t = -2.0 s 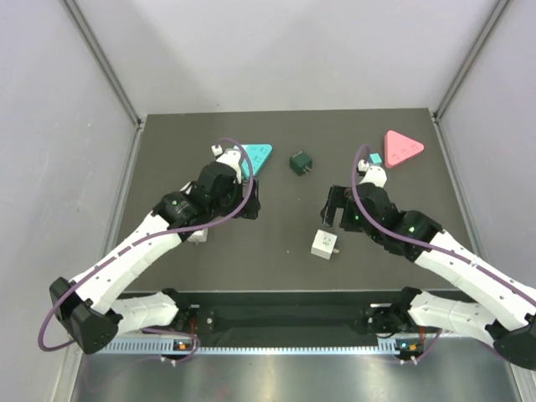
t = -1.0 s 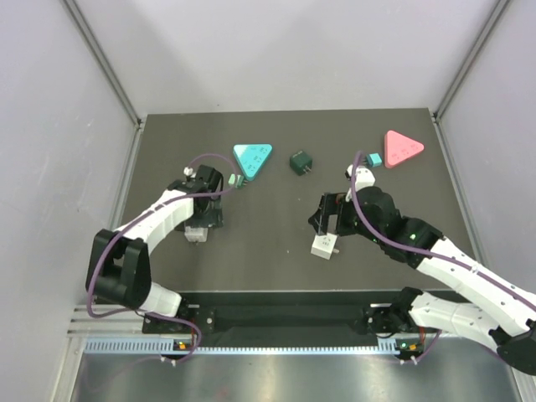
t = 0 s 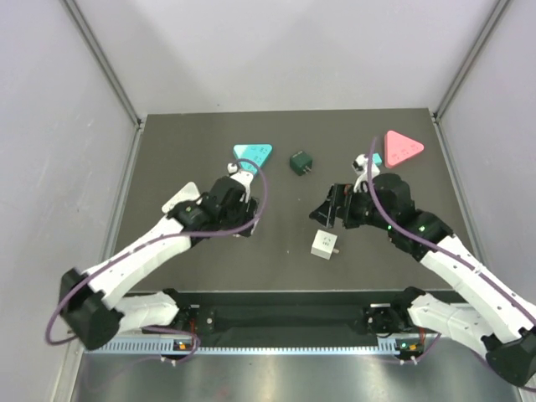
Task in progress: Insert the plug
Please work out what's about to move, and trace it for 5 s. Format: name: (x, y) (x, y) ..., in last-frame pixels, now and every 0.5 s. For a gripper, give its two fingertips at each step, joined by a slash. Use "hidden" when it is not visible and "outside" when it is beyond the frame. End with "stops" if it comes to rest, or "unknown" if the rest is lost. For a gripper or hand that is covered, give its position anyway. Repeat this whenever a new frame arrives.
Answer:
white cube adapter with orange picture: (244, 226) (275, 237) (281, 236) (285, 234) (299, 219) (317, 207) (320, 210) (322, 211) (313, 211) (282, 210) (253, 205)
white triangular power strip: (187, 203) (187, 203) (187, 203) (187, 203) (187, 203) (187, 203) (187, 203) (189, 205) (201, 209) (216, 213) (217, 213)
robot's left gripper: (231, 219)/(250, 225) (261, 228)/(277, 242) (268, 228)/(283, 243) (267, 227)/(282, 242) (280, 209)/(296, 222) (264, 205)/(284, 219) (179, 175)/(187, 174) (162, 200)/(162, 200) (186, 221)/(186, 221) (185, 228)/(198, 221) (176, 216)/(198, 201)
robot's right gripper: (310, 214)/(333, 212) (286, 224)/(301, 222) (270, 234)/(284, 234) (269, 235)/(279, 236) (288, 213)/(297, 214) (311, 204)/(322, 206) (315, 210)/(327, 212) (318, 210)/(330, 210) (319, 210)/(332, 209) (266, 200)/(280, 193) (229, 196)/(242, 185)

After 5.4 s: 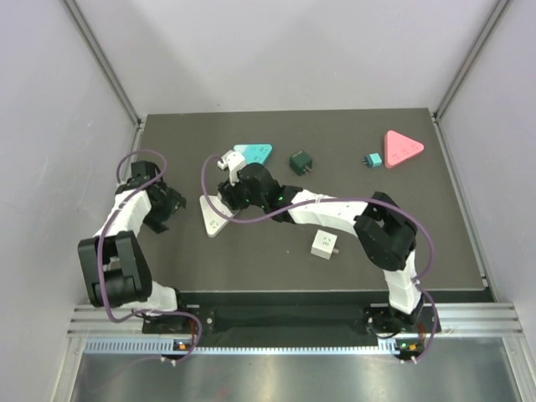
white triangular power strip: (217, 213) (217, 213) (217, 213) (217, 213) (216, 213) (212, 210) (208, 208) (205, 206) stops
robot's left gripper: (168, 227)/(184, 209) (178, 230)/(193, 212) (178, 229)/(194, 211) (179, 229)/(194, 211) (179, 229)/(194, 211) (179, 229)/(195, 211) (179, 228)/(194, 211) (180, 227)/(193, 212) (178, 203)/(181, 200) (185, 194)/(185, 194) (187, 193)/(187, 193)

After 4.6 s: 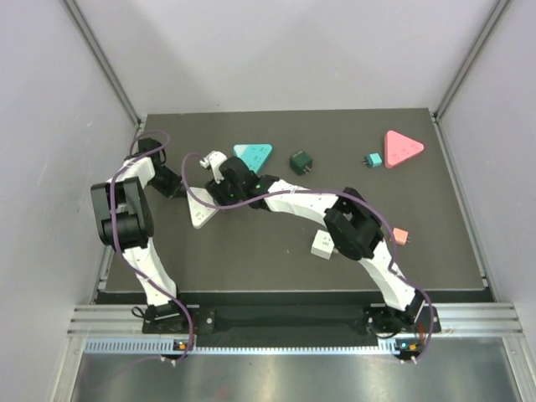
plain white cube adapter: (324, 245) (324, 245) (324, 245) (324, 245) (324, 245) (324, 245) (324, 245) (324, 245) (324, 245) (312, 243) (281, 237)
white triangular power strip: (204, 204) (204, 202) (204, 196) (214, 193) (220, 194) (224, 202) stops
robot's left gripper: (186, 195)/(186, 195) (187, 193)/(187, 193) (189, 192)/(189, 192) (199, 194)/(199, 194) (201, 208)/(204, 205) (176, 210)/(195, 193) (184, 204)/(206, 192) (221, 204)/(242, 199) (228, 211)/(246, 207) (241, 218)/(255, 212) (252, 223)/(268, 216)
robot's right gripper: (217, 203)/(228, 192) (215, 201)/(225, 190) (213, 196)/(224, 185) (222, 194)/(233, 184) (229, 196)/(241, 185) (232, 202)/(248, 187) (264, 201)/(289, 185) (315, 236)/(345, 233) (318, 241)/(343, 241) (306, 238)/(322, 234) (273, 242)/(289, 234)

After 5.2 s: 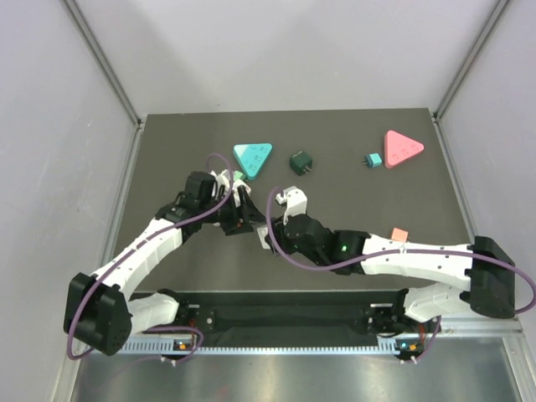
plain white cube adapter: (269, 235) (265, 230) (264, 229) (265, 231) (264, 232) (264, 215) (267, 181) (283, 151) stops
dark green cube adapter: (301, 162) (301, 162) (301, 162) (301, 162) (301, 162) (301, 162) (303, 162) (325, 156) (325, 156) (325, 156) hidden
robot's left gripper: (254, 229)/(268, 221) (257, 226)/(271, 217) (257, 227)/(270, 220) (259, 232)/(272, 224) (259, 228)/(273, 220) (258, 230)/(272, 221) (259, 226)/(270, 220) (238, 216)/(253, 211) (231, 202)/(247, 197) (233, 207)/(249, 202) (236, 205)/(251, 200)
robot's right gripper: (268, 236)/(284, 228) (262, 232)/(279, 224) (260, 229)/(277, 222) (257, 232)/(283, 222) (261, 238)/(285, 226) (265, 237)/(283, 229) (275, 238)/(275, 238) (286, 219)/(297, 216) (279, 159)/(303, 152) (275, 156)/(295, 147) (279, 152)/(291, 145)

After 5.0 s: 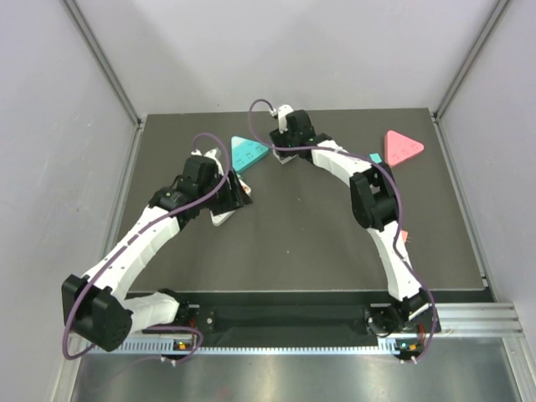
plain white cube adapter: (285, 151) (285, 153) (263, 168) (256, 168) (253, 171) (255, 182) (252, 192) (246, 200) (245, 203) (242, 205) (237, 208)
robot's left gripper: (236, 206)/(251, 201) (236, 171)/(243, 158) (244, 173)/(239, 156) (248, 177)/(238, 157) (250, 175)/(241, 157) (254, 184)/(250, 170) (243, 191)/(252, 182) (238, 198)/(250, 191) (235, 200)/(248, 194) (233, 202)/(246, 196) (227, 207)/(240, 198)
robot's right gripper: (278, 152)/(291, 145) (285, 157)/(301, 146) (255, 182)/(272, 163) (250, 179)/(268, 161) (242, 183)/(260, 167) (250, 202)/(276, 180) (259, 224)/(283, 196) (244, 220)/(268, 194) (238, 219)/(260, 196) (240, 211)/(254, 198) (234, 212)/(248, 200)

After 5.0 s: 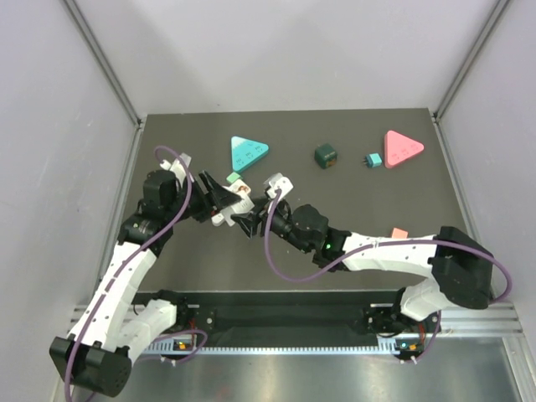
plain white cube adapter: (237, 208) (239, 202) (238, 202) (226, 201) (215, 202) (216, 205) (218, 206) (219, 206) (217, 205) (214, 203) (212, 202)
robot's left gripper: (227, 207)/(240, 198) (229, 211)/(241, 199) (232, 211)/(243, 198) (227, 214)/(239, 202) (203, 217)/(219, 204) (208, 217)/(222, 203) (211, 220)/(224, 206) (212, 218)/(225, 205) (208, 217)/(221, 204) (206, 213)/(220, 201) (199, 208)/(215, 198)
robot's right gripper: (234, 212)/(248, 200) (237, 206)/(252, 196) (235, 207)/(249, 197) (234, 214)/(256, 201) (260, 218)/(284, 204) (272, 222)/(296, 209) (273, 222)/(297, 209) stops

